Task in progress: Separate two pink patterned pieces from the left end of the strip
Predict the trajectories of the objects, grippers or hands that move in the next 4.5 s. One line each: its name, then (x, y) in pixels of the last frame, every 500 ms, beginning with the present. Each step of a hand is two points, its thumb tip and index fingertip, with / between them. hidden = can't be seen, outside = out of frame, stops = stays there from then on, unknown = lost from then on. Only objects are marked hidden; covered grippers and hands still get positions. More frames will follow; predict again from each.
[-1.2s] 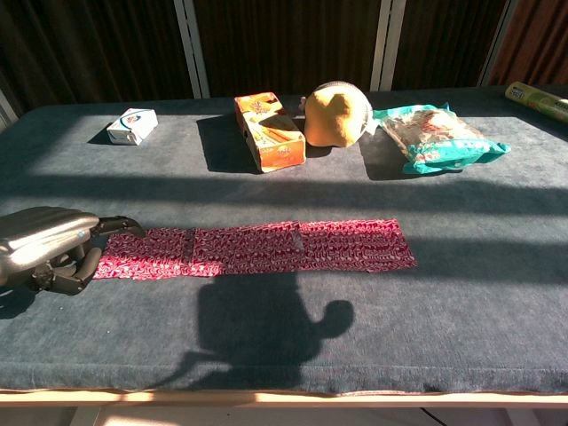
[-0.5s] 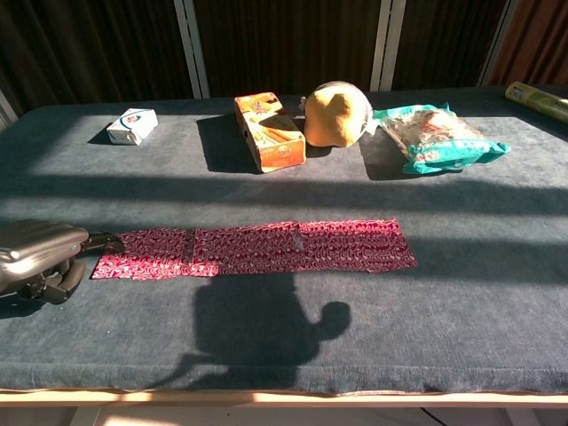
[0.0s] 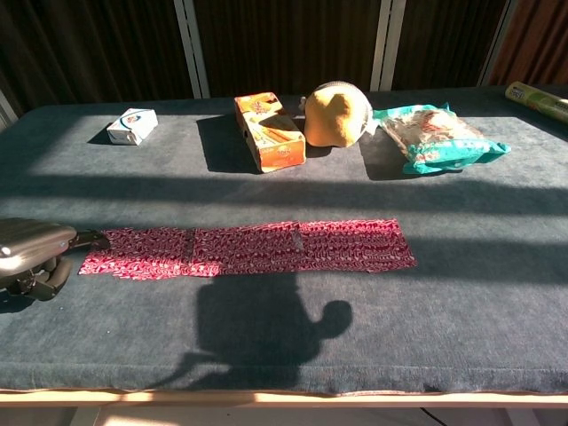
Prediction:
pink patterned card: (109, 250) (81, 242) stops
pink patterned card: (140, 253) (140, 253) (140, 253) (140, 253) (140, 253) (135, 255) (126, 268) (98, 292) (70, 307) (62, 311)
metallic robot hand: (67, 261)/(108, 246) (30, 234)/(64, 226) (29, 217)/(66, 210) (71, 240)/(117, 224) (97, 274)/(144, 248) (96, 278)/(142, 255) (80, 290)/(131, 270) (45, 313)/(102, 295) (10, 323)/(63, 304) outside

